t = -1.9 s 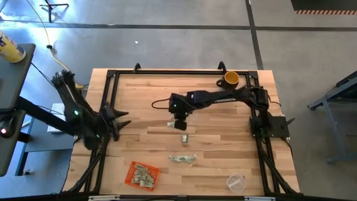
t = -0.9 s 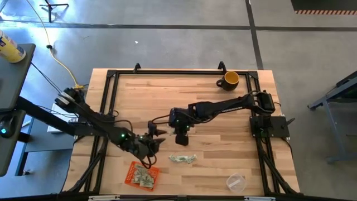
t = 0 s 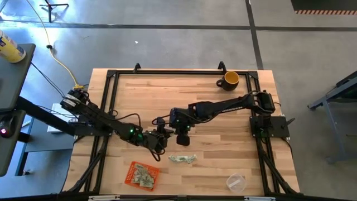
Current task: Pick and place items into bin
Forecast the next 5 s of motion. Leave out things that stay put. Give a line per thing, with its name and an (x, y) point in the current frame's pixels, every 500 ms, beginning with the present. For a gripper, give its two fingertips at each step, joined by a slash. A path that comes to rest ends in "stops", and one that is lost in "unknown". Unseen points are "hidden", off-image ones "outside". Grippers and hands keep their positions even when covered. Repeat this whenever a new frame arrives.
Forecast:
folded dollar bill: (172, 132) (172, 132) hidden (141, 175) stops
folded dollar bill: (173, 124) (173, 124) (173, 124) (173, 124) (173, 124) (173, 124) (172, 124) (170, 122) (167, 134) (163, 150) (161, 154)
robot's left gripper: (174, 131)/(173, 134) (173, 132)/(173, 133) (155, 150)/(155, 151) (141, 179)/(141, 180) (138, 172)/(141, 180) (136, 156)/(139, 163) (130, 136)/(134, 143) (132, 128)/(135, 136) (143, 140)/(147, 145) (146, 149)/(149, 155) (152, 153)/(155, 158)
robot's right gripper: (175, 134)/(175, 134) (178, 138)/(178, 133) (195, 136)/(194, 128) (187, 143)/(186, 135) (180, 140)/(179, 130) (175, 128)/(175, 120) (176, 129)/(176, 123) (175, 125)/(175, 125) (167, 139)/(167, 139) (164, 156)/(164, 156) (164, 155)/(164, 155)

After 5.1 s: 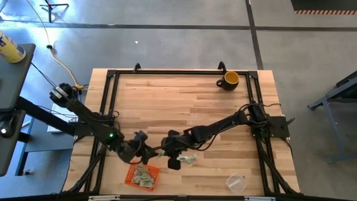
folded dollar bill: (161, 154) (162, 153) (162, 152) (162, 152) (162, 152) (161, 152) hidden (142, 174) stops
robot's left gripper: (155, 151)/(158, 155) (157, 151)/(161, 154) (158, 151)/(160, 154) (158, 151)/(160, 154) (160, 153)/(162, 156) (160, 150)/(161, 151) (141, 178)/(141, 179) (138, 178)/(140, 181) (135, 171)/(137, 176) (138, 165)/(140, 170) (139, 163)/(141, 167)
robot's right gripper: (164, 155)/(164, 155) (165, 154)/(165, 154) (165, 154)/(165, 154) (165, 153)/(165, 153) (165, 152)/(165, 152) (165, 155)/(165, 150) (183, 154)/(183, 147) (188, 154)/(187, 147) (190, 143)/(185, 138) (186, 141)/(181, 137) (188, 141)/(184, 136)

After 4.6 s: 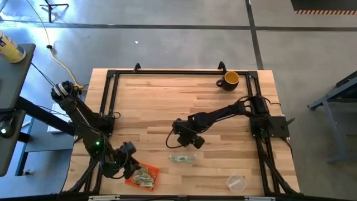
small folded dollar bill: hidden hidden hidden (162, 150) (151, 165) (149, 173) stops
crumpled dollar bill: (175, 159) (175, 159) (175, 159) (175, 159) (175, 159) hidden hidden hidden hidden hidden (150, 172)
robot's left gripper: (138, 164)/(141, 169) (139, 162)/(141, 167) (140, 161)/(142, 166) (137, 154)/(139, 160) (133, 154)/(133, 161) (128, 159)/(126, 166) (127, 159)/(126, 166) (128, 158)/(127, 166) (128, 159)/(128, 167) (130, 163)/(129, 171) (130, 165)/(129, 172)
robot's right gripper: (186, 141)/(181, 136) (189, 140)/(186, 136) (179, 143)/(179, 142) (165, 152)/(165, 151) (148, 169)/(147, 168) (149, 174)/(149, 170) (168, 163)/(170, 156) (174, 164)/(175, 158) (174, 159)/(175, 156) (166, 163)/(166, 163) (151, 170)/(151, 168)

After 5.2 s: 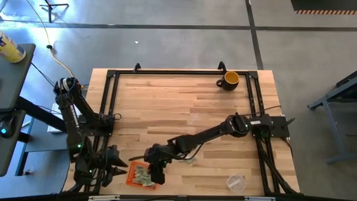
orange plastic basket: (143, 175) (143, 175) (143, 175) (143, 175) (146, 176) (151, 176) stops
folded dollar bill: (143, 173) (143, 173) (143, 173) (143, 173) (145, 173) (151, 174) stops
folded dollar bill: (143, 174) (143, 174) (143, 174) (143, 174) (146, 174) (151, 175) stops
small folded dollar bill: (148, 173) (148, 173) (148, 173) (148, 173) (151, 173) (156, 174) stops
crumpled dollar bill: (148, 174) (147, 175) (147, 175) (147, 175) (150, 176) (155, 176) stops
crumpled dollar bill: (192, 159) hidden hidden hidden hidden hidden hidden hidden hidden (161, 174) (161, 174)
robot's left gripper: (128, 167)/(127, 173) (127, 167)/(127, 174) (128, 167)/(127, 174) (124, 166)/(124, 173) (122, 171)/(122, 177) (138, 168)/(137, 174) (129, 174)/(128, 181) (120, 174)/(120, 180) (120, 165)/(120, 171) (121, 160)/(122, 165) (127, 154)/(129, 158)
robot's right gripper: (148, 173)/(148, 170) (182, 170)/(182, 164) (176, 168)/(176, 163) (179, 168)/(180, 163) (190, 163)/(191, 158) (191, 160)/(193, 155) (170, 183)/(172, 178) (159, 169)/(160, 166) (155, 146)/(155, 146) (177, 146)/(178, 145) (198, 158)/(196, 151)

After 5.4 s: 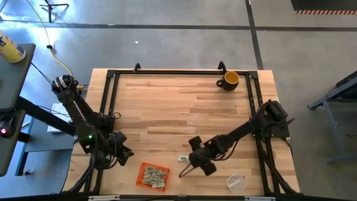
robot's right gripper: (197, 163)/(194, 156) (193, 162)/(189, 155) (195, 157)/(194, 155) (182, 165)/(181, 165) (159, 176)/(159, 175) (174, 169)/(172, 159) (187, 170)/(184, 162) (187, 163)/(185, 154) (185, 159)/(184, 154) (177, 163)/(177, 162) (157, 179)/(157, 177)

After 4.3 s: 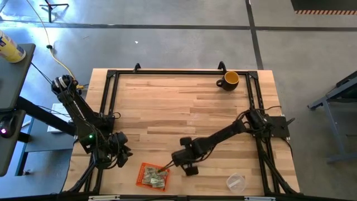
robot's left gripper: (130, 150)/(133, 155) (131, 150)/(133, 155) (131, 152)/(132, 157) (137, 160)/(137, 166) (152, 136)/(151, 141) (150, 113)/(149, 118) (141, 113)/(141, 118) (138, 113)/(139, 117) stops
robot's right gripper: (185, 159)/(185, 159) (163, 171)/(163, 170) (160, 176)/(161, 169) (170, 183)/(171, 173) (194, 159)/(193, 151) (212, 135)/(208, 129) (218, 122)/(215, 116) (217, 121)/(215, 115) (216, 124)/(215, 118) stops

